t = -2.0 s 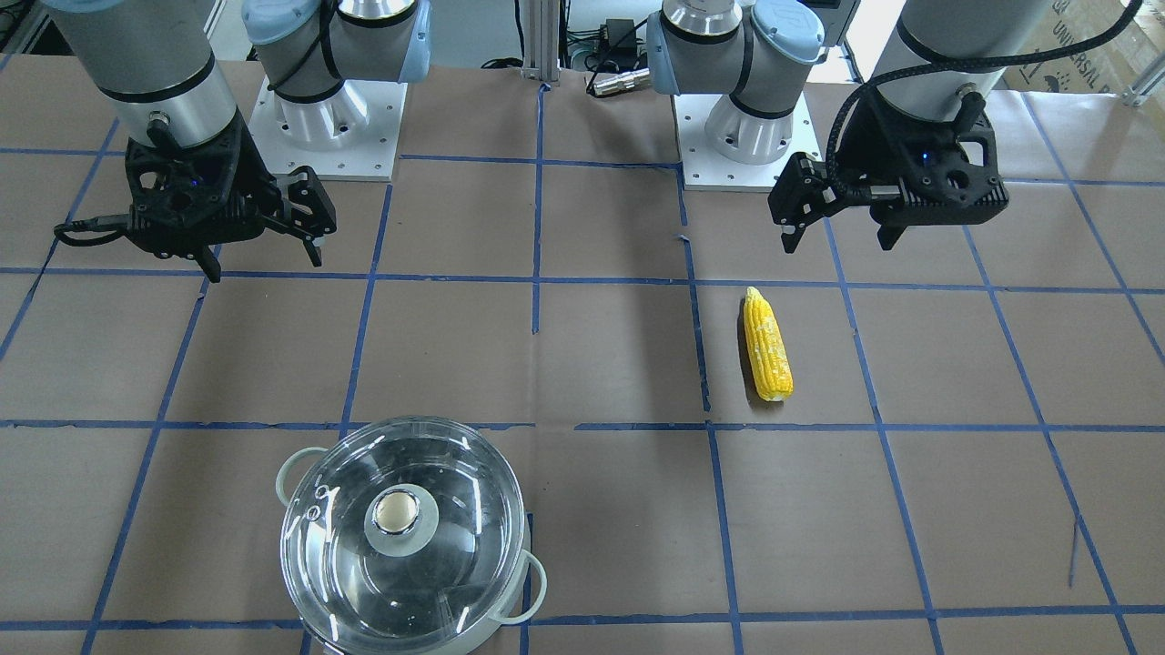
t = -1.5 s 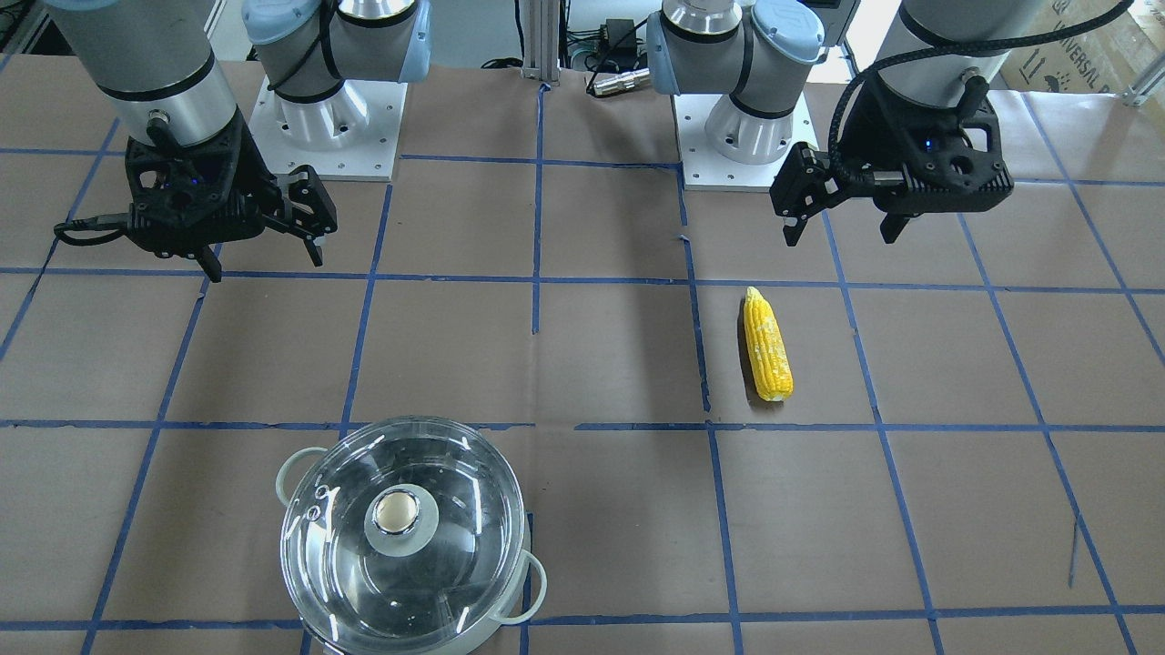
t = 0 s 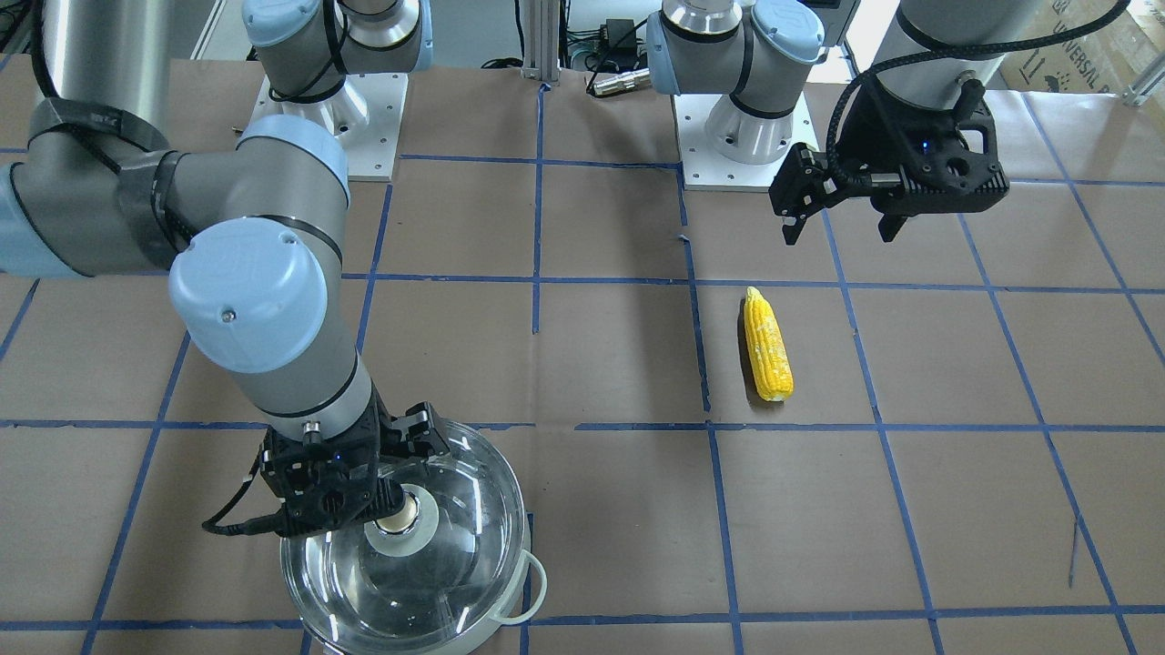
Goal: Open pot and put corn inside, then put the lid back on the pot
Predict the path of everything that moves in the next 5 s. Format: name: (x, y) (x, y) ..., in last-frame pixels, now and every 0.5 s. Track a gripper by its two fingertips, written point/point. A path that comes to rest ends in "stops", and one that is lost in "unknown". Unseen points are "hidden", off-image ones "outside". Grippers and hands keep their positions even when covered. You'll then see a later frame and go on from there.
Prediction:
glass pot lid with knob: (402, 533) (402, 533) (402, 533) (402, 533) (404, 531) (379, 469) (354, 405) (329, 343) (305, 316) (281, 288) (263, 287)
yellow corn cob: (766, 344) (766, 344) (766, 344) (766, 344) (766, 344) (767, 344) (768, 345) (767, 346) (745, 346) (723, 346) (641, 358)
robot's left gripper: (877, 237)/(789, 240) (881, 233)/(792, 236) (877, 242)/(790, 246) (866, 252)/(784, 260) (862, 287)/(788, 287) (838, 321)/(770, 315) (808, 346)/(747, 341) (786, 351)/(749, 349) (788, 356)/(763, 355) (742, 351)/(715, 352) (638, 361)/(606, 364)
robot's right gripper: (425, 497)/(336, 520) (429, 527)/(338, 552) (434, 519)/(348, 543) (441, 510)/(363, 532) (429, 501)/(377, 516) (415, 477)/(365, 491) (383, 420)/(330, 434) (352, 315)/(299, 326) (329, 265)/(279, 274) (303, 259)/(256, 265) (283, 262)/(236, 268)

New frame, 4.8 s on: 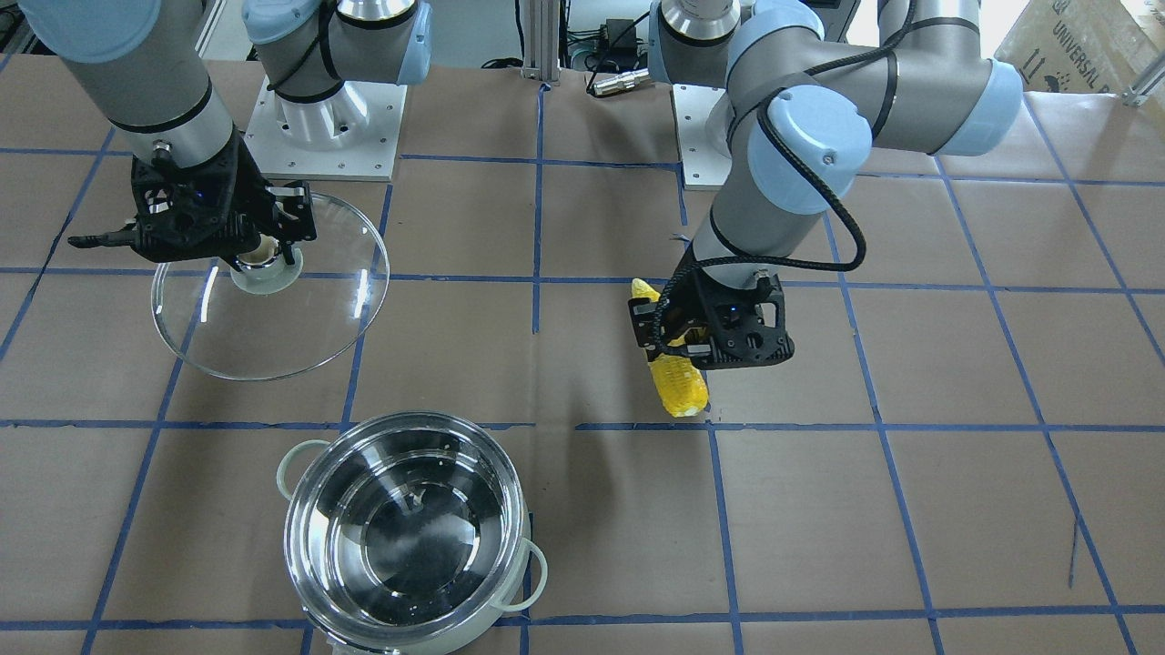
glass pot lid with knob: (269, 286) (252, 288) (236, 292) (226, 295) (226, 296) (246, 320) (274, 353) (327, 434) (384, 523) (396, 529) (395, 529)
yellow corn cob: (668, 349) (595, 374) (495, 444) (421, 515) (429, 536) (422, 544) (410, 547) stops
robot's left gripper: (681, 354)/(650, 356) (559, 399)/(524, 401) (469, 466)/(431, 468) (432, 509)/(406, 510) (470, 501)/(388, 506) (512, 467)/(422, 469) (603, 413)/(513, 409) (730, 346)/(639, 345) (837, 274)/(752, 284) (864, 257)/(780, 266) (865, 272)/(780, 279)
robot's right gripper: (293, 261)/(245, 267) (260, 266)/(212, 271) (249, 271)/(202, 275) (249, 274)/(202, 278) (248, 274)/(202, 278) (251, 274)/(204, 278) (296, 316)/(245, 323) (375, 426)/(322, 440) (409, 495)/(359, 512) (419, 503)/(371, 520) (419, 500)/(372, 518)

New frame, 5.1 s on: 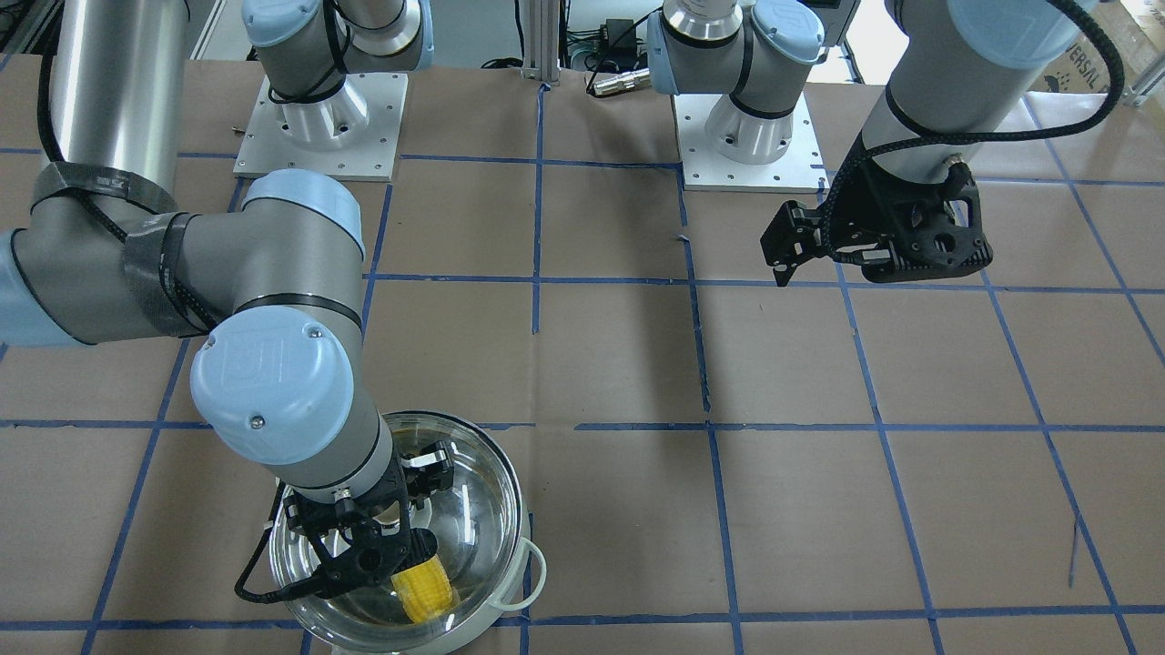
robot's right gripper: (419, 500)/(372, 517) (419, 497)/(372, 514) (419, 494)/(372, 512) (423, 487)/(377, 504) (423, 489)/(377, 507) (423, 492)/(377, 510) (424, 494)/(378, 513) (425, 496)/(379, 514) (441, 496)/(355, 529) (424, 428)/(336, 459) (372, 319)/(281, 341)

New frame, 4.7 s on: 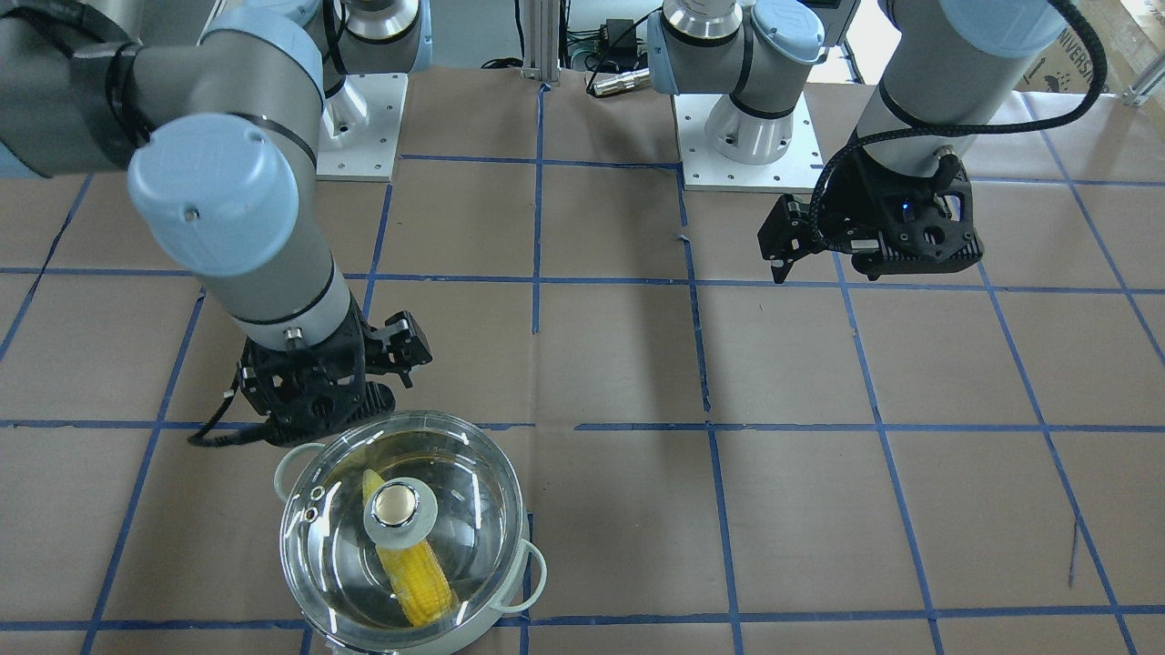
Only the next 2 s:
robot's right gripper: (406, 384)/(318, 412) (343, 284)/(247, 303) (311, 245)/(211, 265) (324, 247)/(226, 269) (332, 248)/(235, 271)

